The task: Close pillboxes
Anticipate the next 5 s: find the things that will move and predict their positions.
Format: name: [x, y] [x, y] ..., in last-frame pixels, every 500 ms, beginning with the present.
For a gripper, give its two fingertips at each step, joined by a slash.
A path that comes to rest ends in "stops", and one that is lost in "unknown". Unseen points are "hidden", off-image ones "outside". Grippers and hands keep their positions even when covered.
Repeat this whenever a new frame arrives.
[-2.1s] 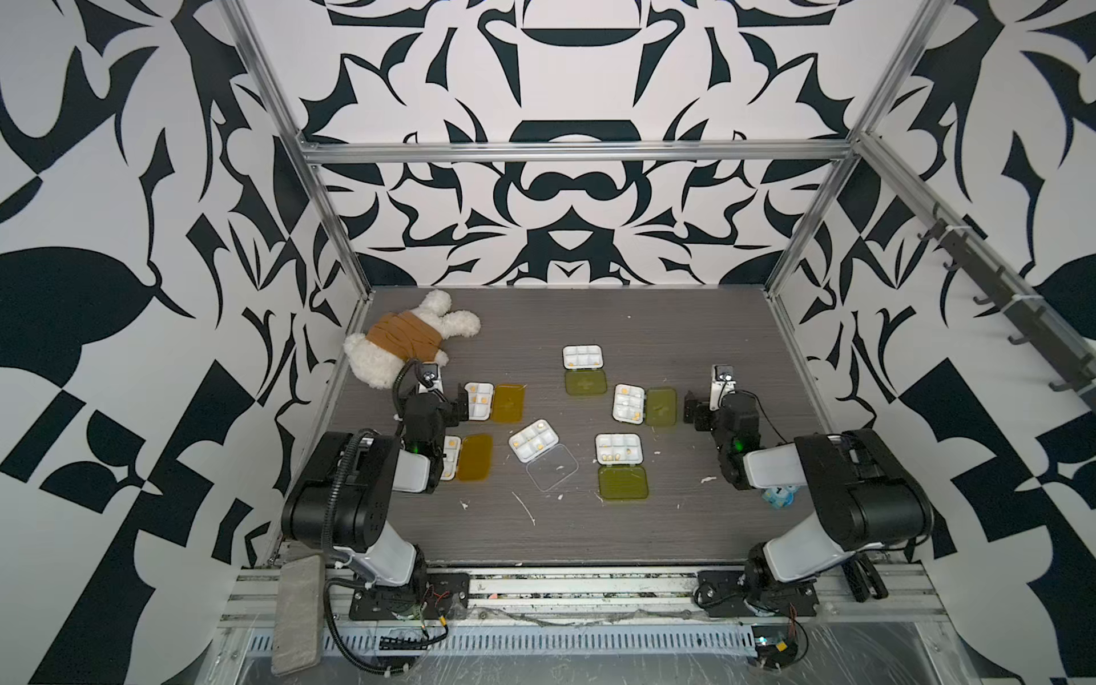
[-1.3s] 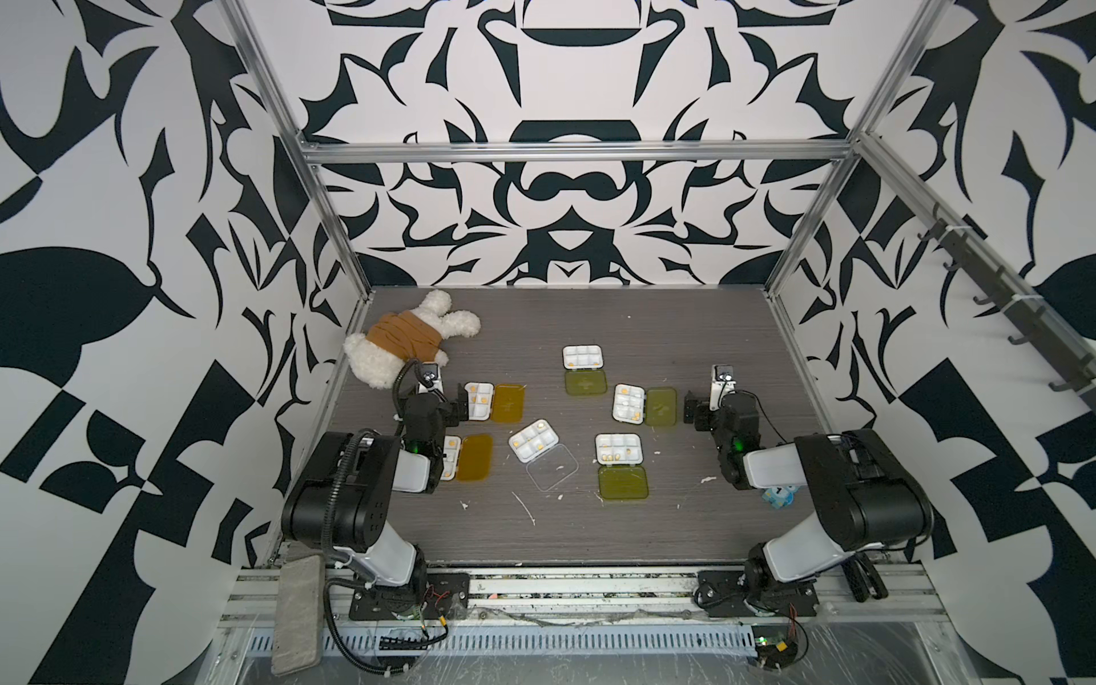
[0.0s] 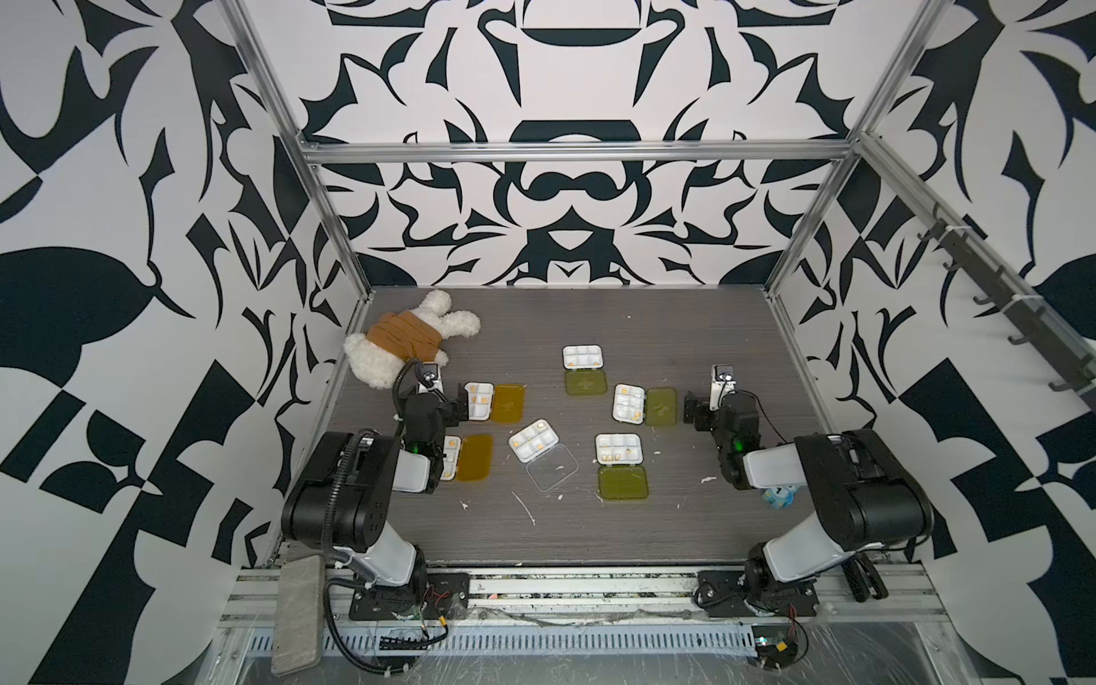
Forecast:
robot's left gripper: [414, 387]/[457, 385] [412, 378]/[456, 376] [426, 340]/[466, 329] [469, 369]/[489, 353] [509, 356]/[529, 342] [581, 380]/[599, 373] [603, 397]/[615, 394] [601, 400]/[602, 400] [602, 404]/[603, 404] stops
robot's right gripper: [690, 394]/[732, 394] [696, 387]/[739, 389] [731, 338]/[763, 353] [702, 395]/[720, 402] [679, 398]/[701, 405] [671, 404]/[687, 409] [676, 407]/[688, 412] [694, 408]/[694, 409] [690, 415]/[691, 416] stops

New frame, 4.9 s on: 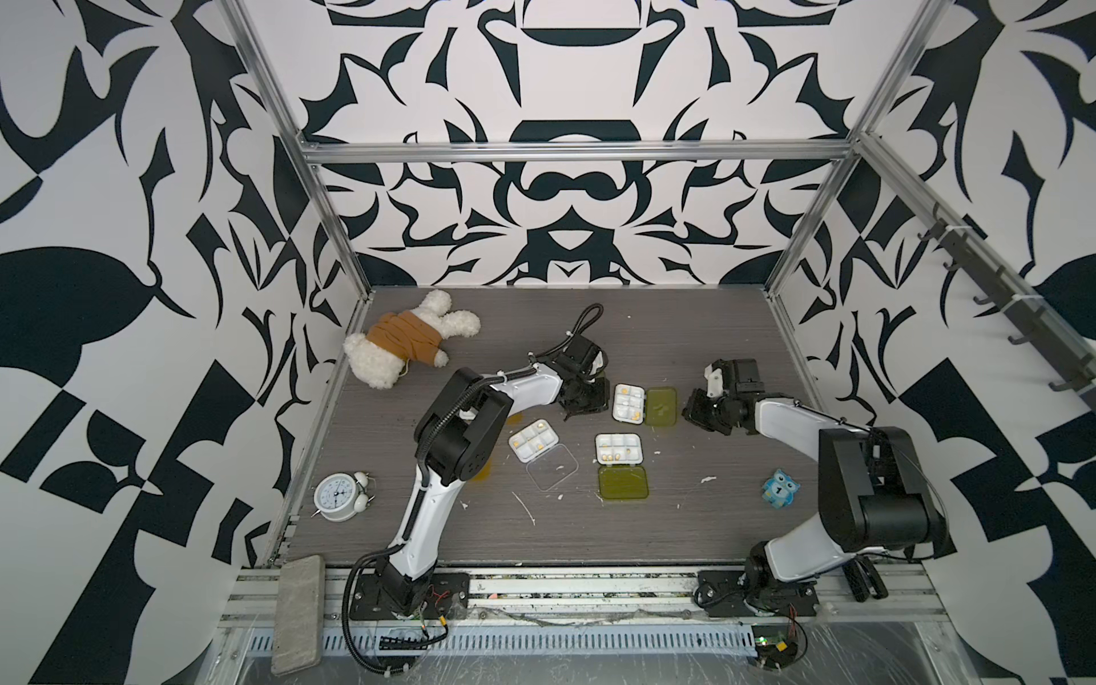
robot's right gripper: [683, 413]/[686, 415] [679, 414]/[682, 415] [679, 412]/[682, 414] [676, 411]/[680, 413] [673, 409]/[677, 411] [668, 402]/[673, 404] [662, 399]/[667, 401] [648, 396]/[655, 398] [644, 400]/[652, 402] [640, 399]/[650, 401] [630, 400]/[645, 399]

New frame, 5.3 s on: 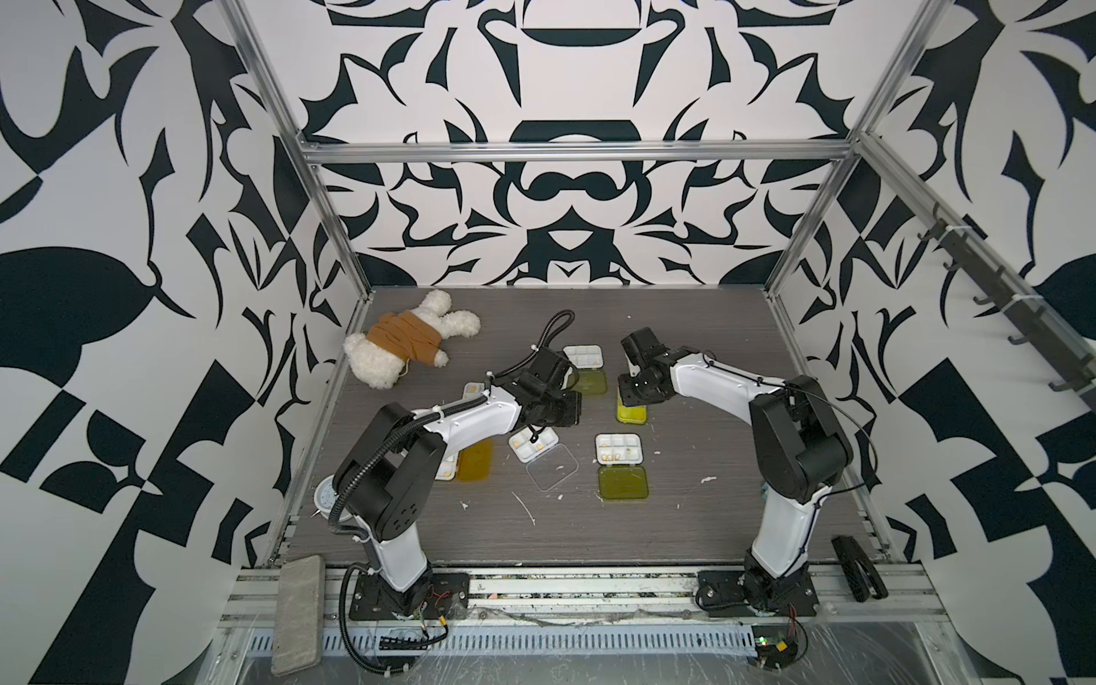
white pillbox with green lid: [632, 404] [632, 404] [632, 404] [632, 404] [632, 404] [632, 404] [633, 404] [637, 400] [644, 392] [648, 385] [647, 382]
robot's right gripper: [627, 397]/[642, 395] [626, 397]/[641, 395] [626, 398]/[639, 396] [627, 399]/[638, 398] [624, 396]/[639, 393] [615, 405]/[633, 399] [616, 417]/[633, 409] [624, 418]/[641, 410] [651, 413]/[670, 408] [668, 401]/[687, 399] [667, 388]/[685, 386]

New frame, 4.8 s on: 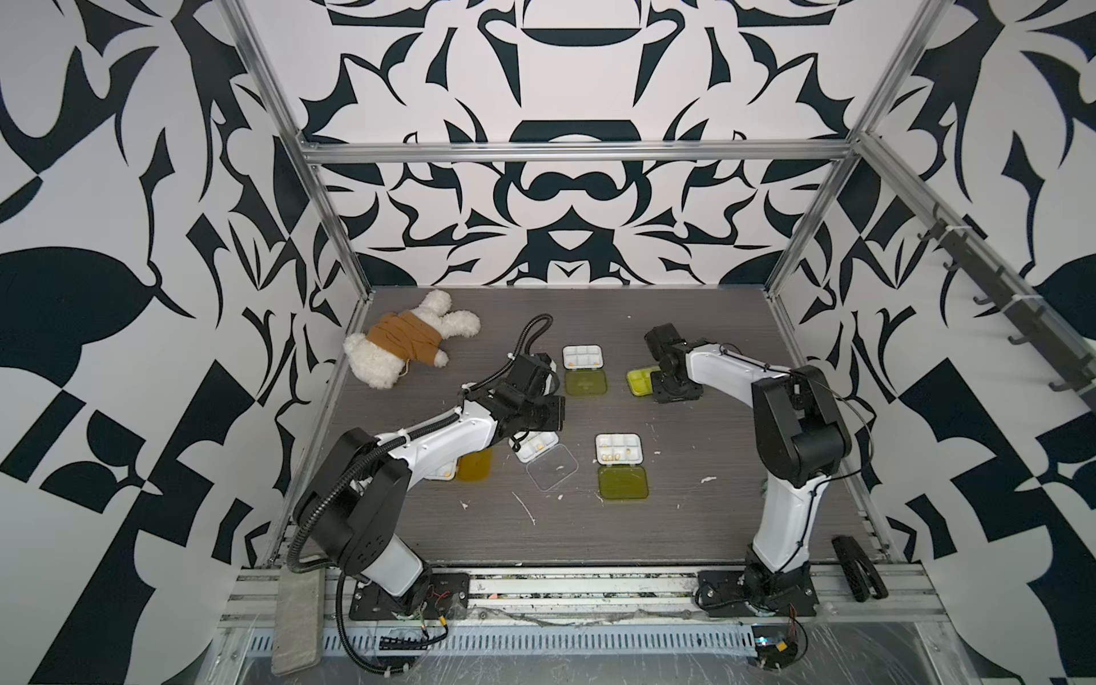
robot's left gripper: [561, 414]/[562, 414] [562, 403]/[562, 403] [560, 404]/[560, 404] [560, 404]/[560, 404] [567, 408]/[571, 408] [590, 417]/[597, 417] [601, 425]/[608, 425] [604, 421]/[611, 421] [602, 423]/[609, 424] [601, 427]/[607, 427] [603, 436]/[609, 436]
robot's right gripper: [667, 396]/[684, 394] [656, 374]/[673, 373] [654, 384]/[670, 382] [654, 383]/[670, 382] [655, 379]/[673, 379] [655, 445]/[666, 443] [652, 508]/[666, 505] [640, 509]/[656, 505] [642, 490]/[657, 487] [645, 485]/[659, 481] [648, 472]/[661, 468]

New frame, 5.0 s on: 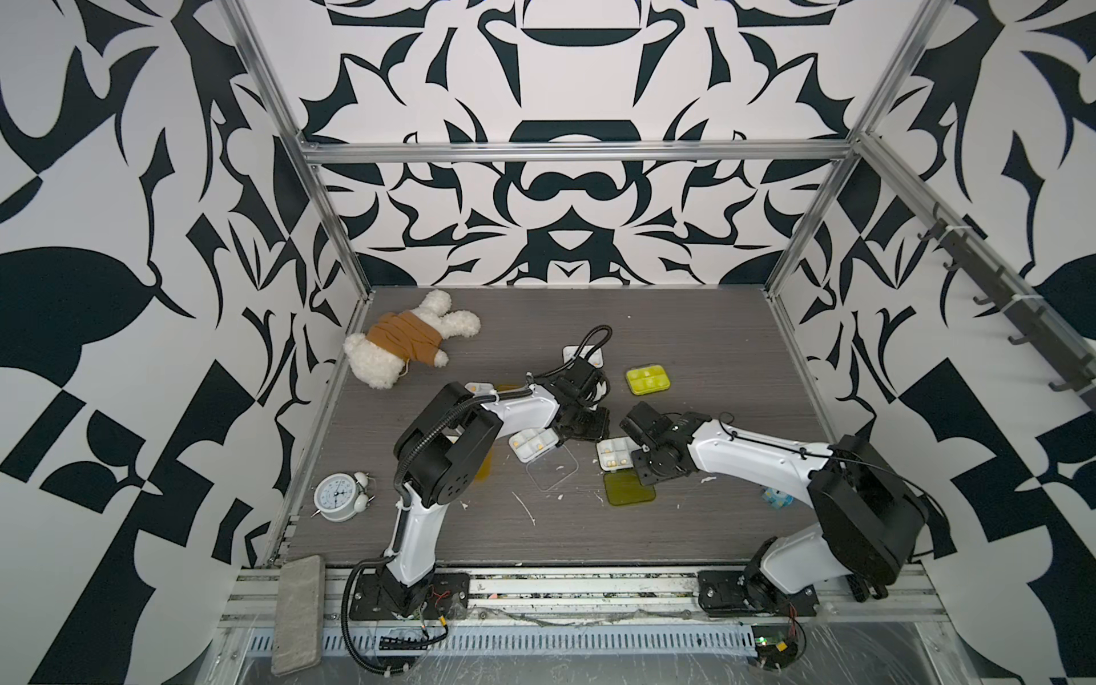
white pillbox with green lid: [625, 471] [635, 469] [640, 458] [641, 453] stops
robot's left gripper: [603, 436]/[609, 436] [603, 442]/[608, 442] [599, 449]/[605, 449] [597, 451]/[602, 452] [597, 448]/[602, 449] [600, 452]/[606, 453] stops
robot's right gripper: [648, 472]/[661, 468] [646, 461]/[659, 456] [642, 447]/[655, 442] [638, 433]/[651, 428] [675, 443]/[685, 445] [672, 446]/[681, 447] [672, 446]/[678, 447] [669, 445]/[676, 446] stops

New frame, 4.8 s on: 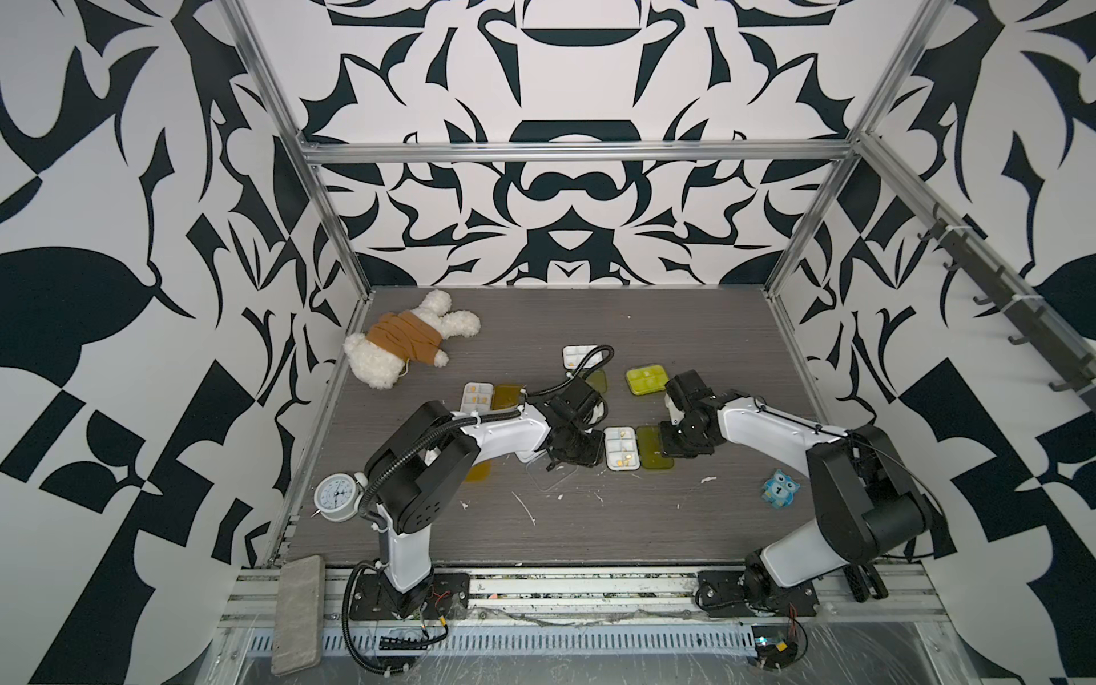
robot's right gripper: [669, 452]/[670, 452] [669, 453]/[670, 453] [668, 449]/[669, 449] [669, 450]/[670, 450] [667, 450]/[670, 450] [663, 446]/[668, 446] [660, 444]/[666, 444] [654, 441]/[662, 441] [647, 441]/[656, 441] [636, 442]/[647, 442] [625, 438]/[636, 438]

